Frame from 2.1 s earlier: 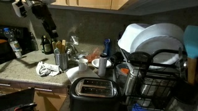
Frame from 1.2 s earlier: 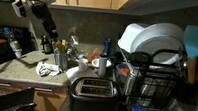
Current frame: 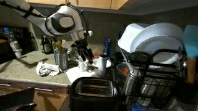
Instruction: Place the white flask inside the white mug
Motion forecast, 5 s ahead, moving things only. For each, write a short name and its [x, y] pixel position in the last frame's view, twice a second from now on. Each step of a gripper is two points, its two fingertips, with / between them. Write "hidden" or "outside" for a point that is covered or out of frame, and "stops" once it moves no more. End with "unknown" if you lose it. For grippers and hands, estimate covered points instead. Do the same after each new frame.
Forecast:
white flask with black lid: [102, 65] [102, 65] [102, 65] [102, 65] [102, 65] [102, 65] [102, 65] [103, 65] [103, 64] [104, 61] [104, 54]
gripper: [91, 64]/[85, 61] [100, 61]/[93, 58] [104, 57]/[98, 54] [106, 56]/[101, 53] [105, 57]/[100, 53] [105, 56]/[100, 53] [106, 57]/[101, 54] [106, 57]/[101, 55] [106, 57]/[101, 54] [107, 52]/[103, 50] [107, 45]/[103, 43]

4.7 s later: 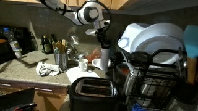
white flask with black lid: [105, 58] [102, 52] [94, 48] [88, 44] [86, 44] [83, 47] [83, 48] [84, 50] [84, 51] [84, 52] [84, 53]
gripper: [108, 49]/[103, 47] [105, 43]/[101, 41] [96, 39]/[91, 37] [92, 34]/[87, 32] [91, 34]/[84, 31] [89, 37]/[82, 34] [89, 39]/[81, 36] [89, 40]/[82, 38] [89, 41]/[82, 39] [89, 43]/[82, 41] [89, 43]/[82, 41]

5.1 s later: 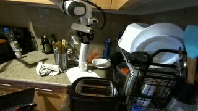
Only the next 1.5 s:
white flask with black lid: [84, 54] [83, 59] stops
gripper: [89, 44]/[82, 42] [85, 47]/[76, 44] [81, 47]/[72, 44] [83, 42]/[73, 40]

